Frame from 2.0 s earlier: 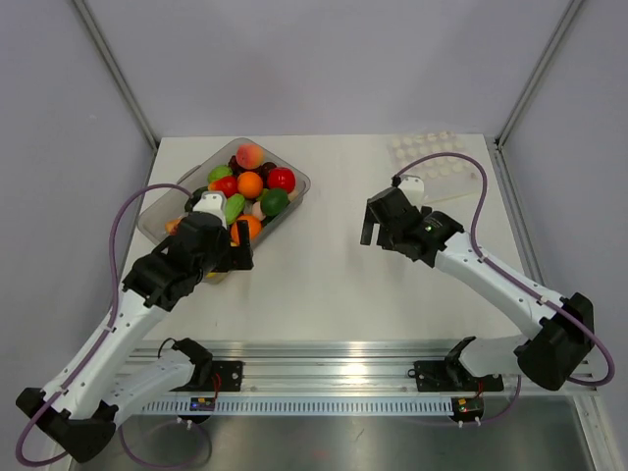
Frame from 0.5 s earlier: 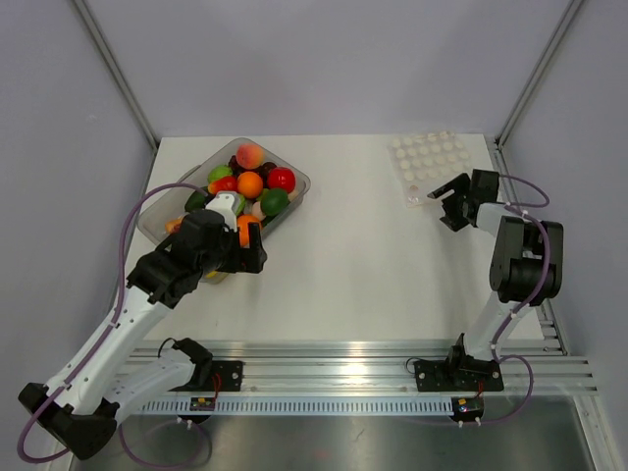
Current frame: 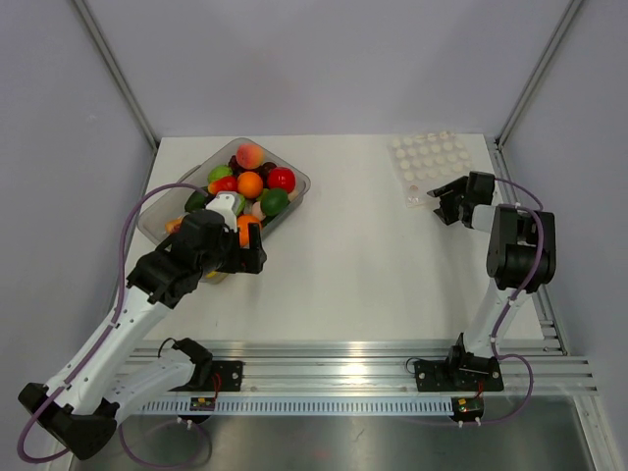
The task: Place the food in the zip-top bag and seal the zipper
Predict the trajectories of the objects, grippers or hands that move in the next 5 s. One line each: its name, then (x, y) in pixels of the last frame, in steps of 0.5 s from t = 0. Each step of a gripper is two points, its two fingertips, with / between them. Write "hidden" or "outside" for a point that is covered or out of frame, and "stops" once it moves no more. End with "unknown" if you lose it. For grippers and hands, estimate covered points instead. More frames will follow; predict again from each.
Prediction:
clear dotted zip-top bag: (433, 168) (433, 168) (416, 188) (411, 206) (405, 223) (398, 229) (397, 228) (396, 228) (397, 225) (409, 218) (409, 220)
robot's left gripper: (230, 252)/(265, 256) (229, 252)/(265, 256) (230, 248)/(265, 252) (258, 231)/(292, 239) (323, 232)/(353, 249) (358, 234)/(387, 253) (371, 230)/(397, 248) (382, 235)/(391, 241) (378, 231)/(378, 231) stops
robot's right gripper: (430, 193)/(436, 210) (431, 198)/(431, 198) (419, 208)/(419, 208) (422, 239)/(422, 239) (414, 238)/(414, 238) (401, 231)/(401, 231) (399, 230)/(399, 230) (399, 230)/(399, 230) (416, 211)/(436, 226) (415, 232)/(432, 249) (412, 224)/(428, 241)

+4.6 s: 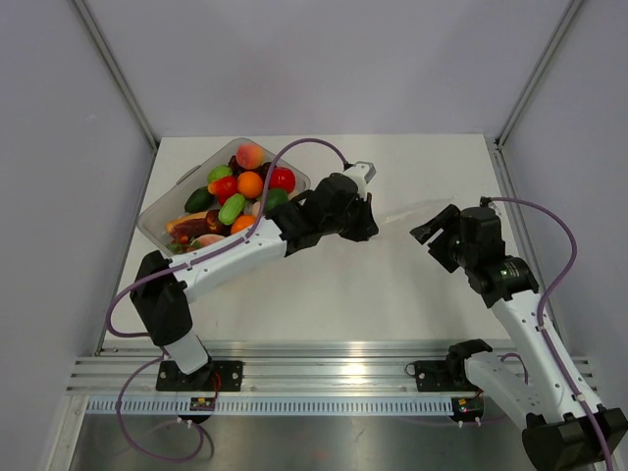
clear dotted zip-top bag: (410, 218) (409, 221) (410, 218) (422, 203) (407, 227) (399, 236) (388, 247) (384, 253) (368, 253) (356, 247) (353, 244)
robot's left gripper: (377, 230)/(377, 230) (377, 231)/(377, 231) (375, 232)/(375, 232) (370, 227)/(392, 232) (376, 230)/(402, 237) (393, 230)/(407, 232) (360, 237)/(360, 237) (359, 238)/(359, 238) (324, 239)/(326, 240) (291, 234)/(309, 237) (261, 206)/(291, 206)
robot's right gripper: (413, 231)/(430, 248) (412, 222)/(428, 239) (417, 230)/(417, 230) (428, 189)/(428, 189) (414, 217)/(414, 217) (409, 225)/(409, 225) (415, 232)/(415, 232) (403, 230)/(403, 230) (361, 236)/(361, 236) (336, 219)/(336, 219) (332, 219)/(332, 219)

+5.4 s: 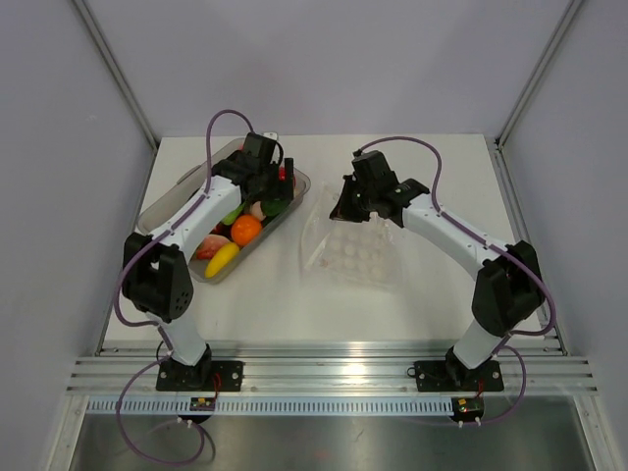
clear dotted zip-top bag: (350, 241) (349, 239) (347, 239) (344, 241) (343, 241) (342, 240) (339, 235) (340, 235) (340, 235) (335, 229) (342, 233)
dark green lime: (274, 202) (273, 205) (279, 207) (291, 210) (303, 221) (310, 221) (320, 229) (340, 246) (360, 263) (354, 262) (366, 263)
robot's left gripper: (258, 196)/(288, 195) (258, 200)/(284, 203) (261, 201)/(282, 203) (273, 187)/(294, 189) (299, 221)/(315, 219) (304, 221)/(320, 218) (308, 228)/(326, 225) (306, 227)/(307, 227) (286, 238)/(308, 238) (298, 219)/(298, 219) (306, 233)/(306, 233)
robot's right gripper: (332, 216)/(332, 216) (333, 213)/(333, 213) (332, 214)/(332, 214) (326, 218)/(326, 218) (324, 218)/(324, 218) (325, 220)/(325, 220) (320, 210)/(320, 210) (321, 212)/(321, 212) (323, 215)/(323, 215) (355, 207)/(355, 207) (359, 211)/(359, 211)

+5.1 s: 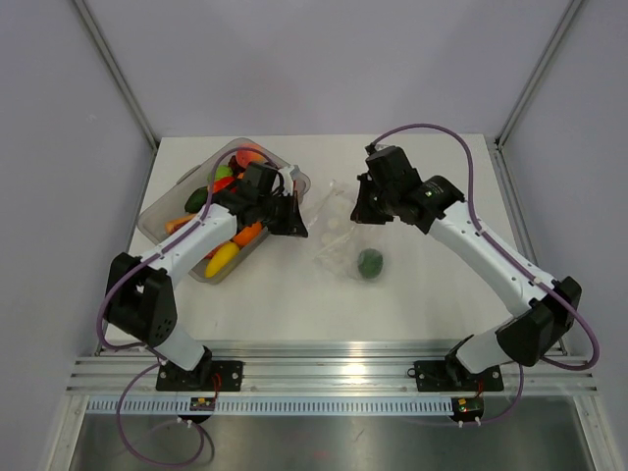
clear dotted zip-top bag: (343, 234) (343, 235) (339, 236) (338, 236) (337, 236) (337, 236) (336, 238) (334, 241) stops
light green gourd: (232, 208) (232, 208) (232, 208) (232, 208) (233, 209) (231, 211) (255, 217) (286, 224) (313, 235) (338, 259) (338, 259)
robot's left gripper: (307, 234)/(307, 234) (288, 232)/(311, 234) (262, 210)/(284, 210) (219, 212)/(246, 205) (217, 210)/(241, 205) (220, 213)/(238, 210) (227, 200)/(246, 199) (289, 231)/(303, 232) (297, 236)/(311, 237) (291, 234)/(316, 237) (235, 214)/(266, 211)
robot's right gripper: (354, 217)/(354, 217) (343, 218)/(343, 218) (341, 219)/(341, 219) (341, 220)/(341, 220) (338, 220)/(338, 220) (336, 220)/(336, 220) (332, 221)/(332, 221) (328, 223)/(328, 223) stops

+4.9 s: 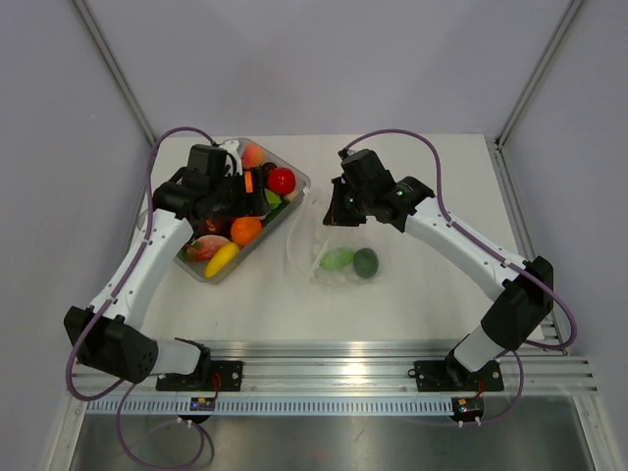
orange: (246, 230) (246, 230) (246, 230) (245, 229) (244, 222) (256, 215) (284, 229) (308, 242) (316, 250) (322, 258) (322, 258)
robot's left gripper: (240, 210)/(269, 208) (229, 227)/(261, 222) (231, 230)/(259, 226) (230, 233)/(260, 228) (224, 221)/(253, 216) (261, 219)/(288, 221) (288, 229)/(311, 232) (292, 235)/(319, 236) (259, 216)/(284, 217) (214, 242)/(239, 239) (210, 250)/(241, 246)

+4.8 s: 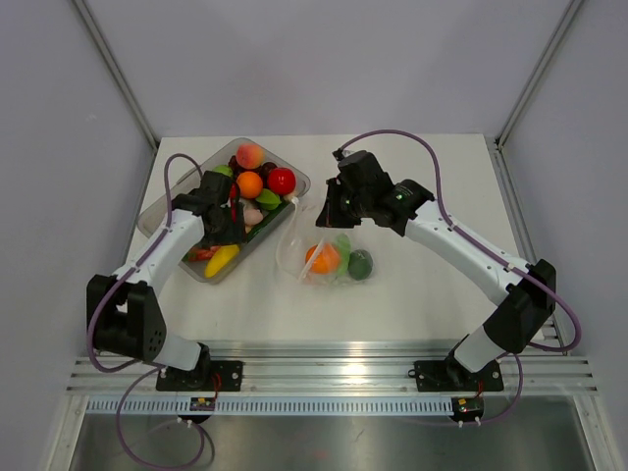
yellow mango: (222, 259) (221, 260) (221, 260) (222, 259) (222, 260) (221, 261) (210, 243) (215, 242) (221, 249) (223, 258) (223, 260)
robot's left gripper: (211, 248)/(239, 244) (212, 253)/(238, 250) (218, 247)/(232, 245) (206, 237)/(234, 233) (208, 256)/(236, 254) (209, 255)/(232, 254) (197, 235)/(219, 231) (198, 225)/(219, 221) (212, 238)/(230, 235) (209, 244)/(236, 238) (210, 250)/(236, 245)

